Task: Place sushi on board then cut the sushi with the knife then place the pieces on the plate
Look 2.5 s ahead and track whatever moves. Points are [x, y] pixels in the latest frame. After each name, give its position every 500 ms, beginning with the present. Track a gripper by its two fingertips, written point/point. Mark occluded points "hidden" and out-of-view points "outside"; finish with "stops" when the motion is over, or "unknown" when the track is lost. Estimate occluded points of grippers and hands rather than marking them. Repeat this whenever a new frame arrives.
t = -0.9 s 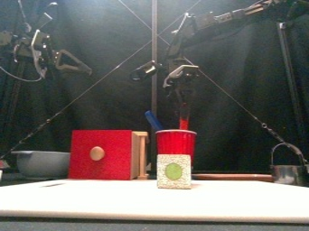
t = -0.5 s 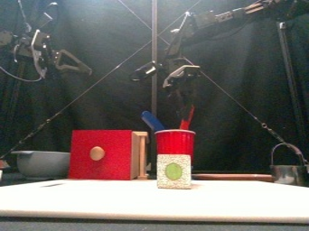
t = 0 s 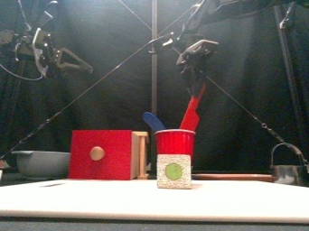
red plastic knife: [190, 121] [187, 94] [185, 81] [184, 86] [184, 90] [184, 93]
left gripper: [92, 69]/[90, 72] [98, 69]/[95, 72] [109, 73]/[105, 76] [129, 83]/[123, 87] [146, 88]/[133, 94] [155, 90]/[138, 97]
right gripper: [197, 96]/[193, 95] [206, 76]/[203, 74] [212, 67]/[210, 64] [216, 76]/[213, 73] [216, 80]/[213, 77] [216, 81]/[213, 78]

